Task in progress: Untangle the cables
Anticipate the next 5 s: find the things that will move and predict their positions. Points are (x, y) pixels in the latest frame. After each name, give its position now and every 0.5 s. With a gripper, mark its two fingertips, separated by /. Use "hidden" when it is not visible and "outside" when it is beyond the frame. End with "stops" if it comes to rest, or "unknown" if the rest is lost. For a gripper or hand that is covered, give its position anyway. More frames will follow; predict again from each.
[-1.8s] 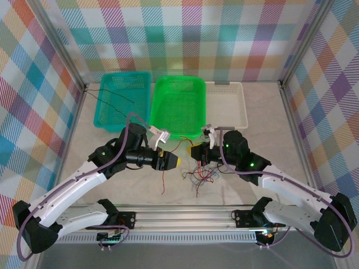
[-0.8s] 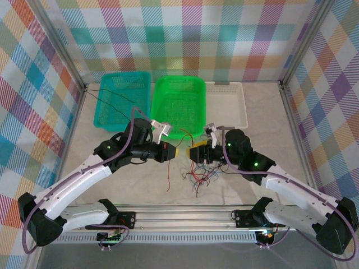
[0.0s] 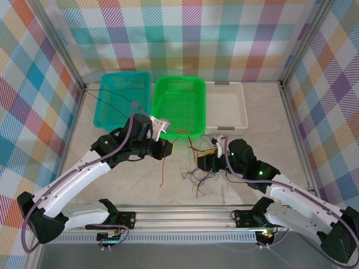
orange-red cable: (176, 149) (176, 149) (175, 149) (163, 141) (156, 132) (162, 121) (163, 96) (171, 97) (173, 103) (171, 108) (167, 109)
red cable: (194, 150) (194, 150) (195, 150) (213, 148) (228, 146) (233, 143) (240, 127) (233, 129) (231, 131) (228, 131) (227, 131)
black cable: (205, 169) (205, 169) (206, 169) (209, 167) (212, 165) stops
robot's left gripper: (173, 148)/(173, 148) (172, 148)/(173, 148) (170, 148)/(171, 148) (161, 148)/(162, 148) (144, 138)/(144, 138) (154, 120)/(154, 120) (159, 92)/(159, 92) (168, 92)/(168, 92) (169, 99)/(170, 99) (169, 102)/(176, 101) (167, 99)/(173, 99)
robot's right gripper: (195, 159)/(202, 155) (197, 163)/(201, 161) (201, 161)/(201, 161) (217, 157)/(217, 157) (234, 157)/(235, 158) (233, 154)/(234, 154) (237, 139)/(238, 139) (232, 141)/(232, 141) (231, 143)/(231, 142) (228, 142)/(228, 142) (227, 142)/(227, 142)

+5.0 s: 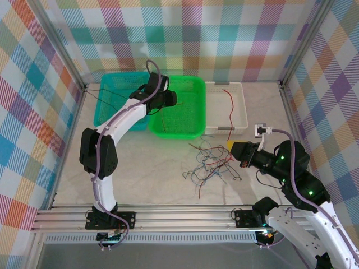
orange-red cable: (167, 109) (164, 112) (162, 110) (161, 109) (161, 109) (160, 109) (161, 109) (164, 109) (172, 111) (179, 113) (178, 113)
red cable: (227, 131) (228, 131) (225, 134) (224, 135) (224, 135) (224, 135) (224, 135) (224, 135) (223, 136) stops
robot's left gripper: (167, 99)/(174, 98) (169, 109)/(171, 109) (147, 100)/(158, 97) (145, 103)/(154, 100) (147, 102)/(152, 101) (149, 99)/(151, 98) (149, 100)/(151, 99) (154, 98)/(154, 98) (174, 94)/(175, 94) (176, 109)/(176, 109) (174, 110)/(180, 110)
robot's right gripper: (227, 142)/(227, 142) (228, 143)/(228, 143) (225, 145)/(225, 145) (225, 145)/(225, 145) (224, 145)/(225, 145) (224, 146)/(225, 146) (224, 146)/(225, 146) (224, 146)/(225, 146) (224, 146)/(224, 146) stops

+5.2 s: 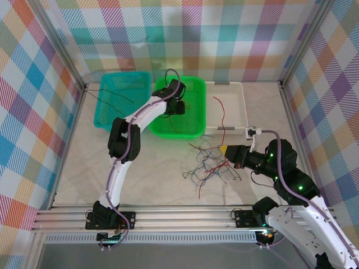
orange-red cable: (177, 114) (176, 115) (171, 115) (168, 114) stops
red cable: (221, 138) (220, 138) (218, 137) (207, 125) (187, 100) (181, 95) (182, 104) (184, 111) stops
robot's left gripper: (172, 110)/(180, 110) (169, 104)/(182, 104) (156, 97)/(175, 94) (142, 87)/(162, 81) (114, 116)/(135, 109) (110, 122)/(131, 113) (110, 122)/(131, 113) (112, 122)/(133, 113) (98, 120)/(112, 104) (102, 122)/(116, 107) (121, 121)/(139, 111)
robot's right gripper: (221, 147)/(222, 147) (221, 147)/(221, 147) (220, 147)/(221, 147) (205, 128)/(205, 128) (182, 96)/(182, 96) (177, 104)/(178, 104) (180, 118)/(181, 118) (179, 113)/(186, 114) (187, 99)/(199, 100) (208, 143)/(226, 143) (216, 167)/(232, 169)

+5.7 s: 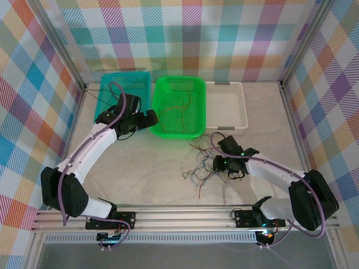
dark red cable: (209, 165) (208, 165) (208, 165) (207, 164) (203, 155) (197, 153) (195, 154) (193, 155) (177, 154) (169, 156) (171, 161)
black cable: (215, 165) (214, 165) (213, 164) (211, 164) (206, 155) (204, 151) (204, 151) (208, 151) (219, 150) (229, 148) (226, 146)
blue cable: (208, 158) (208, 158) (208, 158) (208, 157) (202, 153) (200, 151) (199, 151) (200, 153) (201, 153) (212, 152) (216, 153)
blue cable: (206, 172) (206, 171) (205, 171) (205, 170) (200, 164) (198, 160) (197, 160) (192, 161) (179, 157) (170, 156) (167, 163)
robot's left gripper: (134, 126)/(153, 119) (143, 128)/(163, 125) (147, 131)/(168, 129) (154, 137)/(174, 137) (171, 150)/(189, 151) (192, 159)/(206, 165) (197, 165)/(199, 166) (191, 163)/(191, 163) (162, 159)/(162, 159) (146, 161)/(146, 161) (148, 161)/(148, 161)
robot's right gripper: (216, 166)/(221, 167) (215, 161)/(227, 162) (217, 165)/(225, 165) (217, 156)/(217, 156) (209, 140)/(210, 140) (204, 138)/(204, 139) (206, 137)/(206, 137) (213, 139)/(214, 139) (236, 134)/(236, 134) (261, 121)/(261, 121) (245, 98)/(245, 98)

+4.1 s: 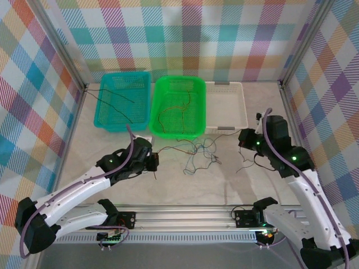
dark red cable: (173, 153) (168, 156) (172, 162) (176, 168) (176, 168) (176, 168) (176, 168) (176, 168) (176, 168) (170, 171) (165, 173)
black cable: (222, 150) (231, 147) (225, 146) (218, 145) (216, 144) (215, 143) (214, 142) (216, 141) (215, 142) (209, 148) (206, 159)
blue cable: (201, 152) (214, 152) (217, 154) (219, 156) (217, 155) (215, 154) (213, 153) (211, 153) (204, 152) (181, 151) (149, 150)
blue cable: (177, 156) (168, 156) (167, 165) (167, 173) (167, 173) (167, 173) (167, 173) (167, 173) (167, 173) (163, 175) (160, 176)
robot's left gripper: (156, 159)/(156, 159) (145, 161)/(145, 161) (150, 161)/(150, 161) (154, 157)/(162, 155) (184, 157)/(196, 160) (198, 156)/(211, 165) (200, 155)/(212, 164) (200, 159)/(206, 163) (201, 157)/(202, 158) (173, 148)/(173, 148) (137, 139)/(137, 139)
robot's right gripper: (241, 133)/(242, 133) (261, 117)/(262, 117) (240, 96)/(240, 96) (222, 100)/(223, 100) (215, 99)/(215, 100) (215, 101)/(215, 101) (217, 100)/(217, 100) (223, 100)/(223, 100) (230, 105)/(230, 105) (243, 117)/(243, 117) (245, 137)/(245, 138)

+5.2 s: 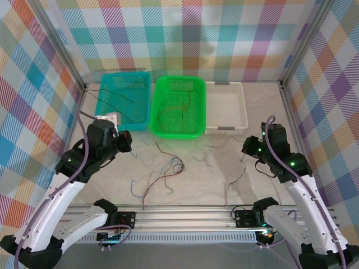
black cable: (206, 164) (206, 167) (207, 170) (208, 172) (208, 172) (208, 172) (210, 171) stops
blue cable: (136, 149) (141, 134) (150, 121) (167, 111) (182, 106) (193, 105) (208, 109) (223, 113) stops
robot's left gripper: (128, 135)/(128, 135) (130, 126)/(130, 126) (145, 104)/(145, 104) (162, 95)/(162, 95) (183, 92)/(183, 92) (198, 89)/(198, 89) (224, 87)/(224, 87) (222, 104)/(223, 104) (215, 105)/(226, 106) (179, 103)/(197, 105) (140, 139)/(160, 140)
robot's right gripper: (247, 142)/(247, 142) (237, 148)/(238, 149) (226, 144)/(234, 147) (225, 141)/(237, 145) (226, 140)/(241, 145) (228, 144)/(243, 147) (231, 150)/(245, 151) (233, 160)/(247, 158) (233, 159)/(248, 161) (220, 163)/(233, 166) (187, 175)/(202, 172)

